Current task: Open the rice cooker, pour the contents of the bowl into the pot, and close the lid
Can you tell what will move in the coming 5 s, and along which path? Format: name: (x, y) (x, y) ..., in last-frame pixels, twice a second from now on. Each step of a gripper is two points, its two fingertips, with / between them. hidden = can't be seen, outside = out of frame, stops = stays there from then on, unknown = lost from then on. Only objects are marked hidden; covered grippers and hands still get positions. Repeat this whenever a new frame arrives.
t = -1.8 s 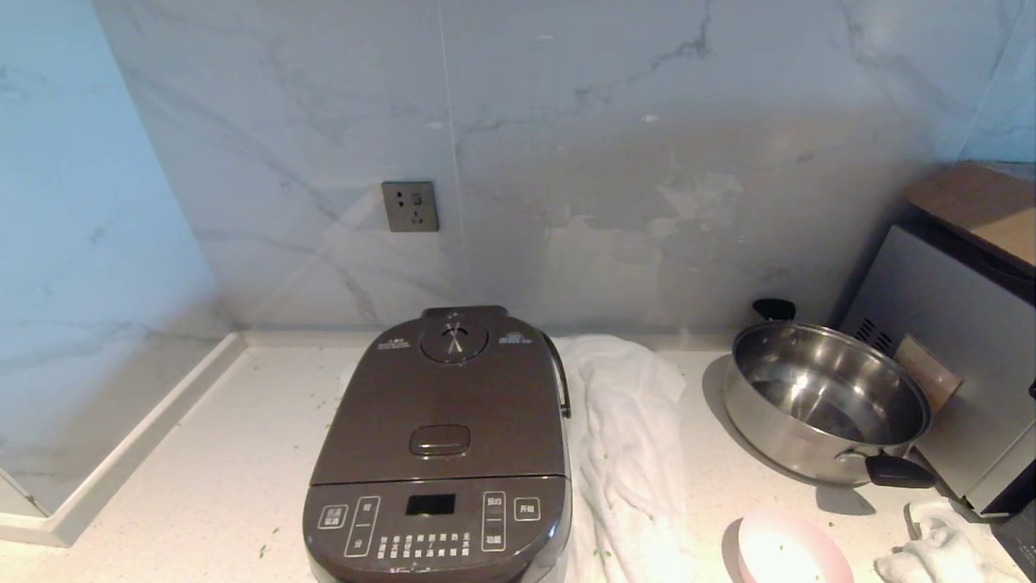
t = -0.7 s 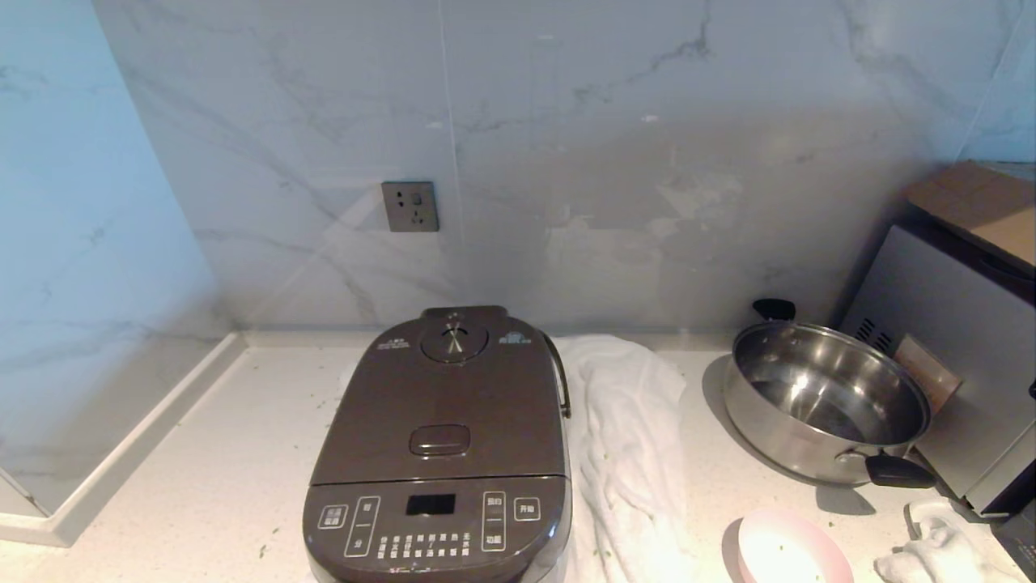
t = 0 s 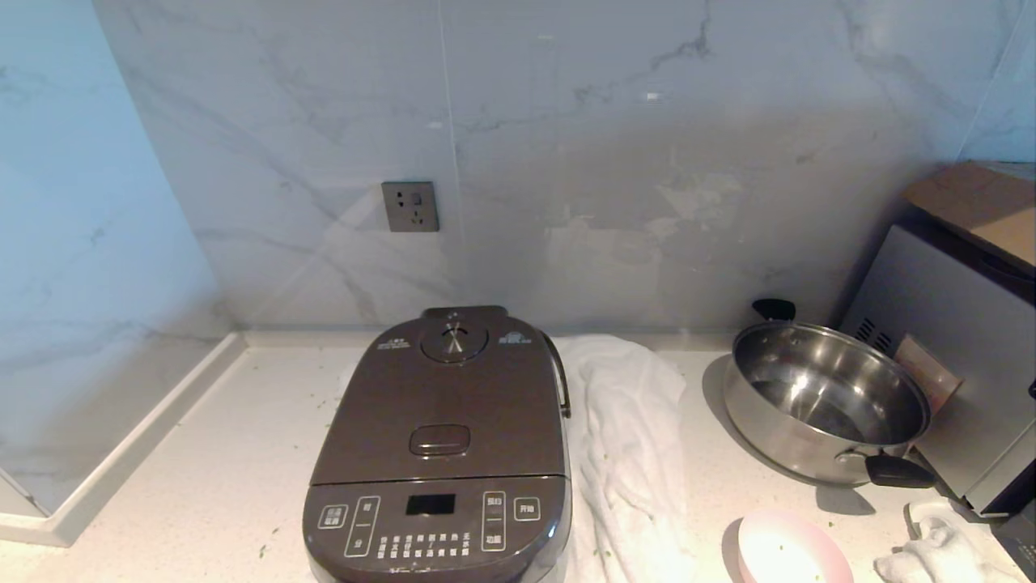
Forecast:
brown rice cooker lid: (442, 397) (442, 397) (442, 397) (442, 397) (442, 397) (442, 397) (442, 397) (442, 397) (442, 397) (436, 385) (433, 342)
robot's right gripper: outside outside (843, 332)/(844, 331) (612, 346)/(614, 346) (457, 405)/(459, 404) (436, 425)/(438, 425) (439, 434)/(441, 433) (436, 434)/(437, 434) (441, 443)/(442, 442) (439, 403)/(441, 403) (440, 347)/(442, 346)

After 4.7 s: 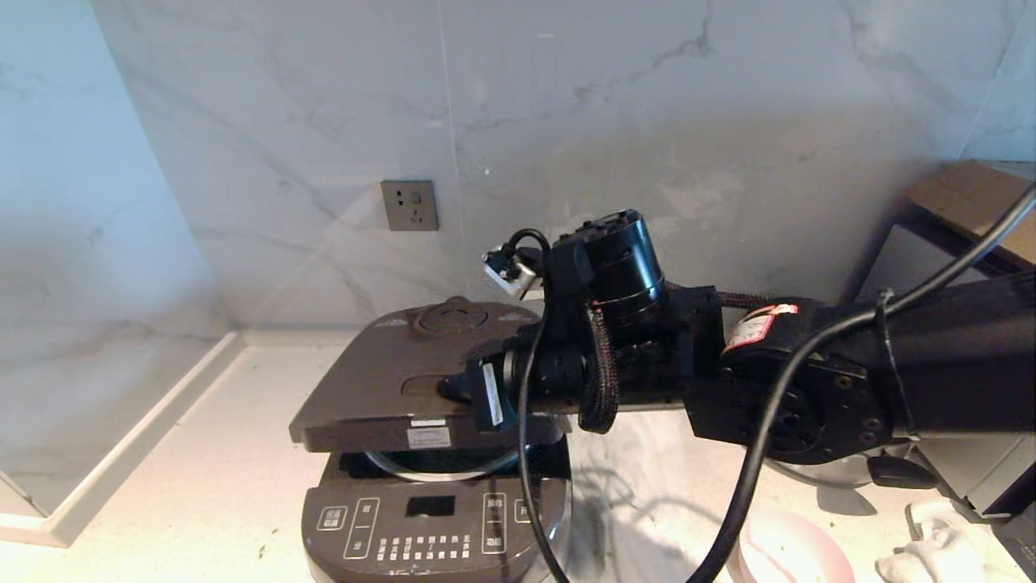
brown rice cooker lid: (434, 379) (432, 324) (431, 269) (431, 254) stops
robot's right gripper: (438, 387)/(440, 387) (445, 325)/(446, 324) (476, 244)/(478, 244) (564, 187)/(566, 187) (671, 183)/(673, 183) (842, 175)/(843, 175) (986, 258)/(988, 258) outside outside outside outside

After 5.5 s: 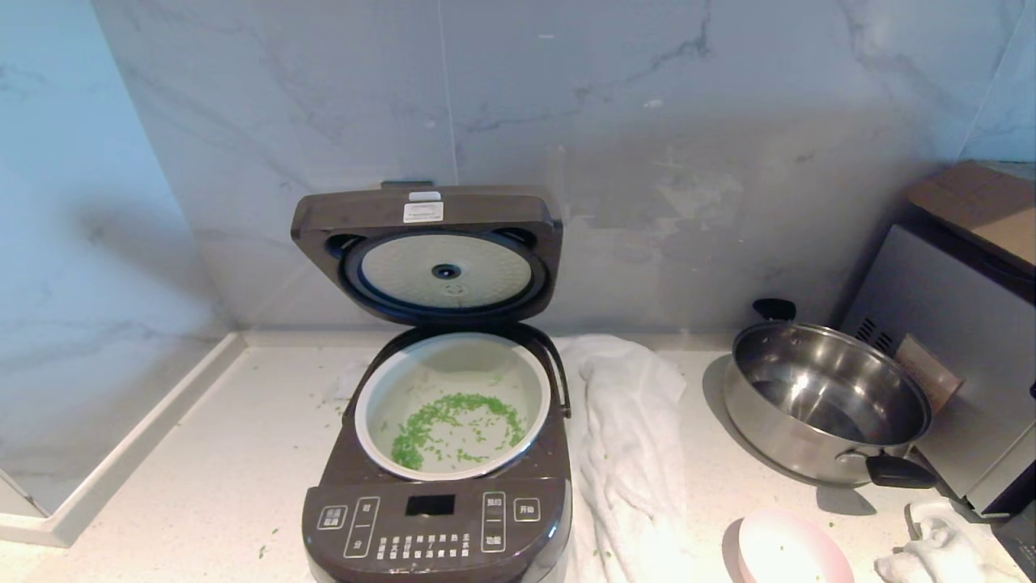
robot's right gripper: outside outside (884, 460)/(885, 460) (875, 514)/(876, 514) (866, 518)/(868, 518) (867, 529)/(868, 530) (857, 509)/(859, 509) (865, 486)/(866, 487) (842, 486)/(844, 486) (833, 486)/(846, 492) (817, 533)/(868, 553)

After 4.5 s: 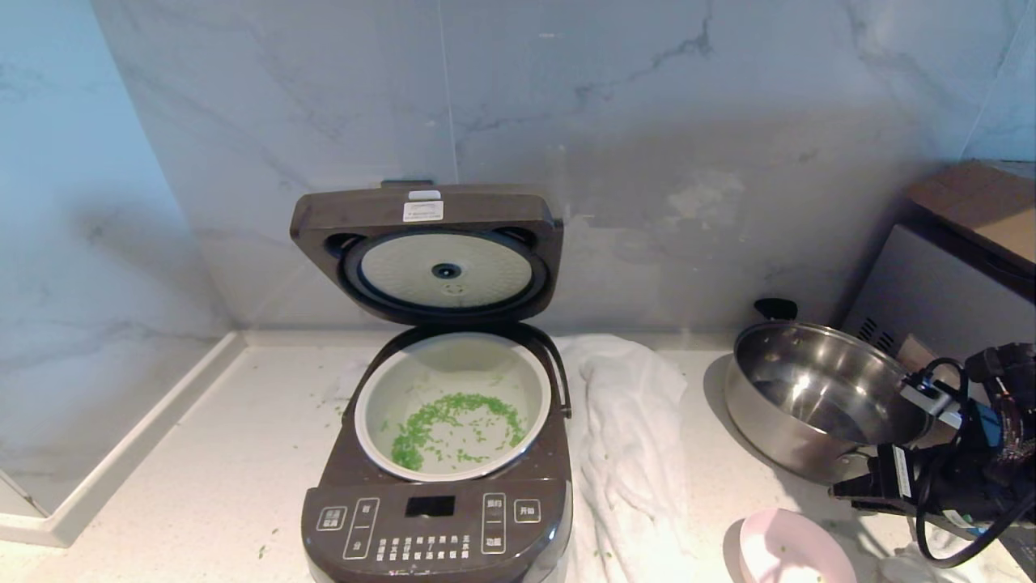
pink bowl: (795, 555) (795, 555) (795, 555) (795, 555) (795, 555) (790, 553) (784, 550) (783, 544) (797, 527) (808, 511) (809, 498)
robot's right gripper: (832, 489)/(848, 497) (816, 534)/(869, 556) (821, 545)/(886, 569) (794, 536)/(861, 552) (769, 547)/(837, 553) (777, 556)/(822, 558) (800, 560)/(802, 560) (806, 554)/(807, 554) (820, 529)/(821, 529) (829, 523)/(830, 523) (827, 509)/(829, 510)

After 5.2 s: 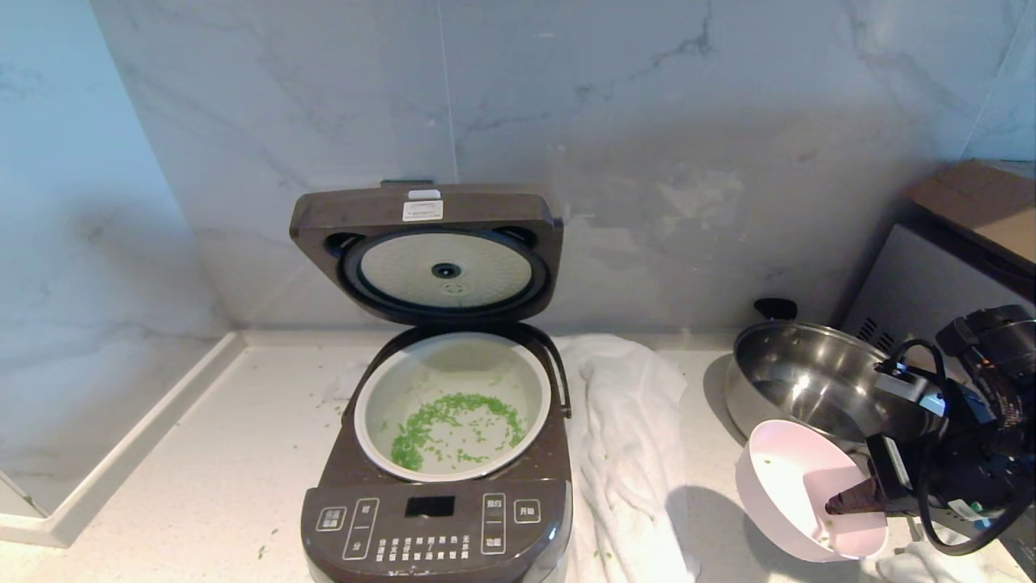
brown rice cooker lid: (431, 254) (437, 243) (444, 226) (451, 206) (481, 200) (545, 200) (648, 204) (861, 224) (972, 241) (984, 243) (984, 243)

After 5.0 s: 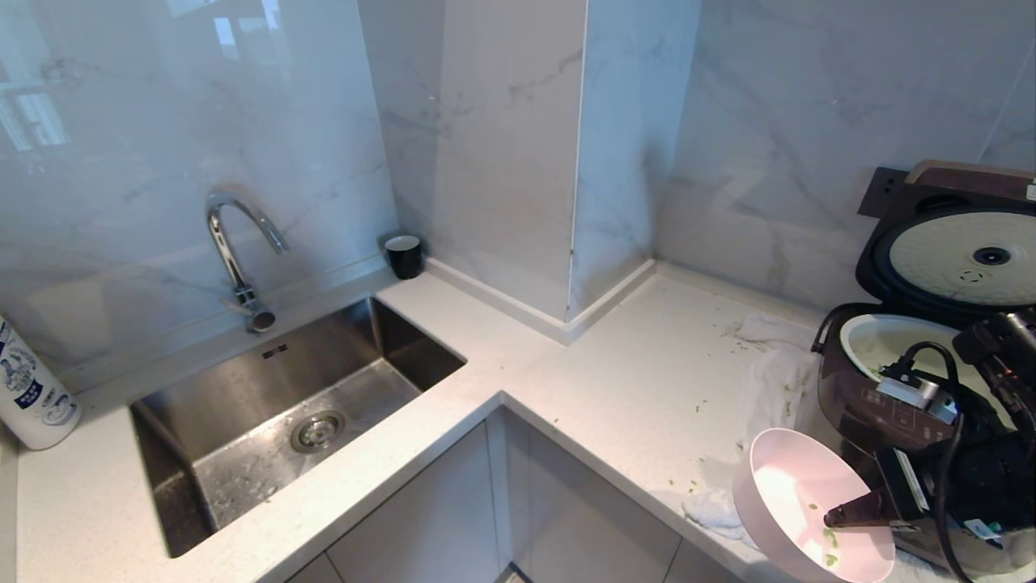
brown rice cooker lid: (984, 243) (984, 243) (984, 243) (984, 243) (1004, 267) (1020, 287) stops
pink bowl: (813, 508) (813, 510) (814, 512) (814, 512) (813, 512) (805, 504) (753, 463) (690, 422) (637, 408) (604, 420) (598, 429)
robot's right gripper: (827, 517)/(828, 517) (830, 520)/(831, 520) (829, 522)/(830, 522) (829, 522)/(830, 522) (828, 521)/(829, 522) (822, 518)/(823, 519) (775, 471)/(777, 471) (698, 433)/(699, 434) (667, 421)/(668, 422) (629, 428)/(630, 429) (625, 437)/(626, 437)

